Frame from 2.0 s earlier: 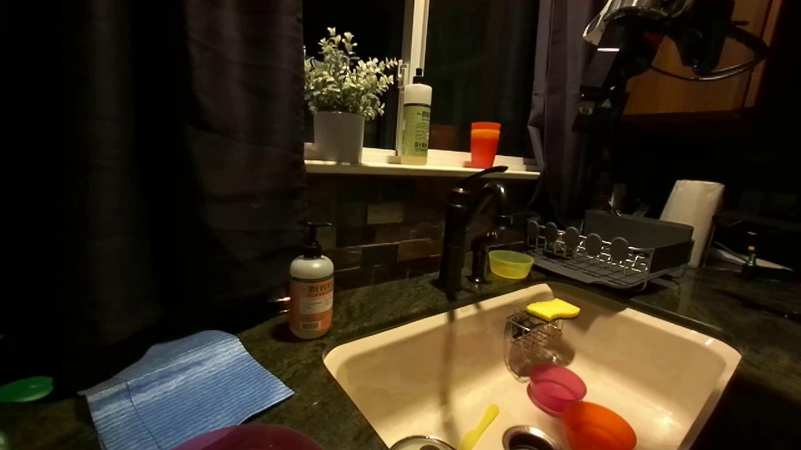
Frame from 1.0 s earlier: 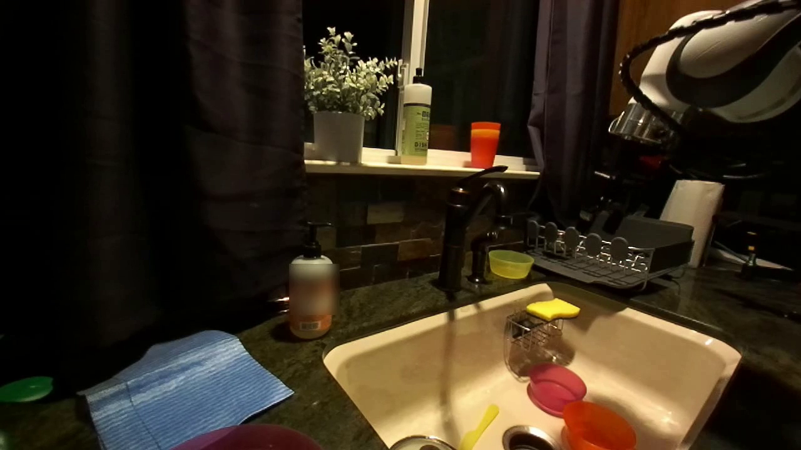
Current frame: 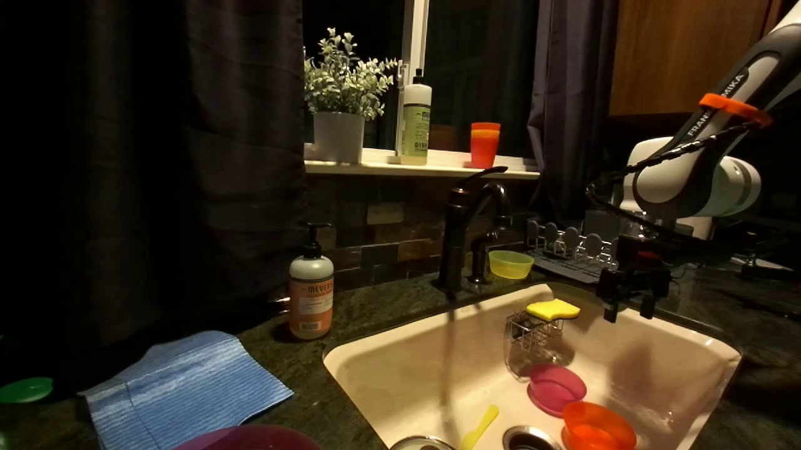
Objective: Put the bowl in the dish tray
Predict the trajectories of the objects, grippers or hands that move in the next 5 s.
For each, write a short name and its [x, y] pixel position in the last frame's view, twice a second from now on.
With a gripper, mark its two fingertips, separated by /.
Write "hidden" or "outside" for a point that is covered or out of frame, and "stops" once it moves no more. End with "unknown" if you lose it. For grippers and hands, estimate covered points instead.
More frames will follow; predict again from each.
pink plastic bowl: [556, 390] [556, 390] [556, 390] [556, 390] [556, 390] [554, 389] [549, 386] [545, 383] [566, 378] [586, 370] [599, 332]
gripper: [644, 317]/[611, 321] [638, 314]/[604, 317] [622, 339]/[586, 339] [610, 361]/[577, 363] [597, 370]/[567, 374] [581, 374]/[557, 377] [566, 379]/[559, 380] [565, 377]/[564, 377] [582, 376]/[581, 376] [606, 358]/[605, 359] [615, 316]/[614, 317]

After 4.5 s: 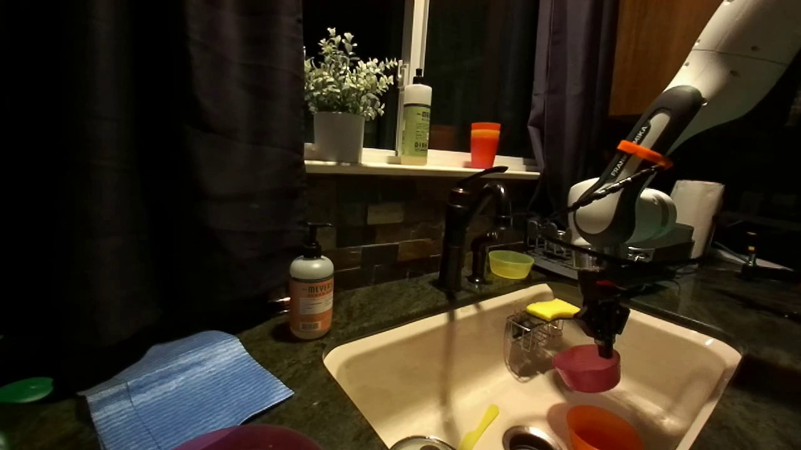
pink plastic bowl: [587, 369] [600, 329] [609, 293] [609, 272] [608, 251] [598, 223] [611, 200] [634, 190] [642, 191] [656, 192] [657, 203]
gripper: [607, 357]/[606, 357] [615, 312]/[614, 313] [625, 268]/[625, 269] [619, 234]/[618, 235] [617, 228]/[616, 229] [596, 200]/[596, 201] [606, 171]/[606, 172] [629, 160]/[629, 162] [635, 161]/[635, 163] [651, 163]/[651, 165] [652, 176]/[652, 177]

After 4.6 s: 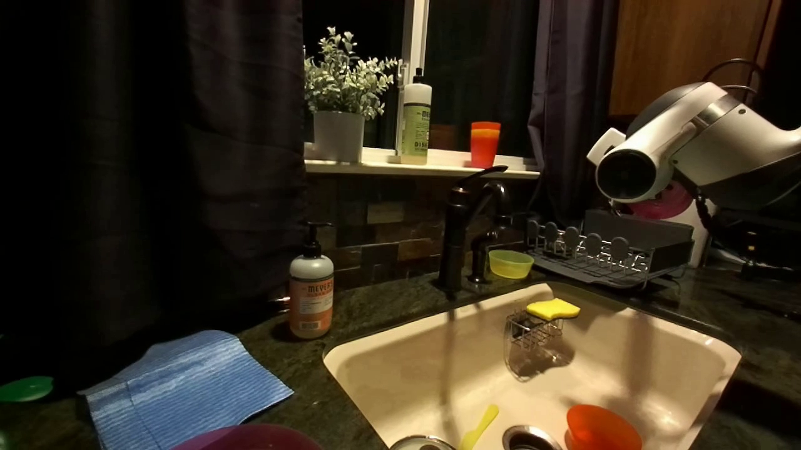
pink plastic bowl: [660, 193] [657, 206] [654, 219] [639, 228] hidden hidden hidden hidden hidden hidden hidden
gripper: [653, 165]/[654, 166] [651, 178]/[651, 179] [650, 177]/[650, 178] [640, 183]/[640, 185] [626, 193]/[626, 195] [622, 198]/[622, 200] [620, 204]/[620, 205] [617, 205]/[617, 207] [611, 201]/[611, 220] [609, 197]/[610, 230] [609, 201]/[610, 234]

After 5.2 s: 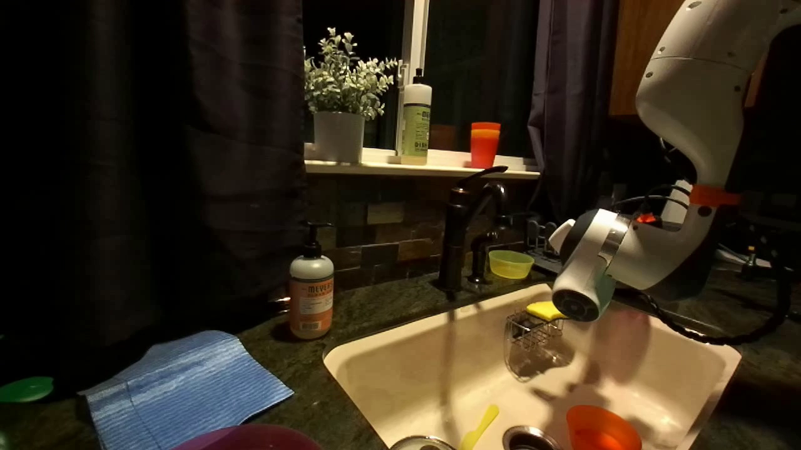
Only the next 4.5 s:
gripper: [609, 204]/[611, 238] [611, 208]/[613, 242] [601, 216]/[598, 250] [595, 218]/[589, 253] [602, 221]/[588, 256] [628, 200]/[603, 234] [649, 182]/[614, 211] [657, 184]/[619, 204] [676, 186]/[639, 203] [670, 192]/[638, 206]

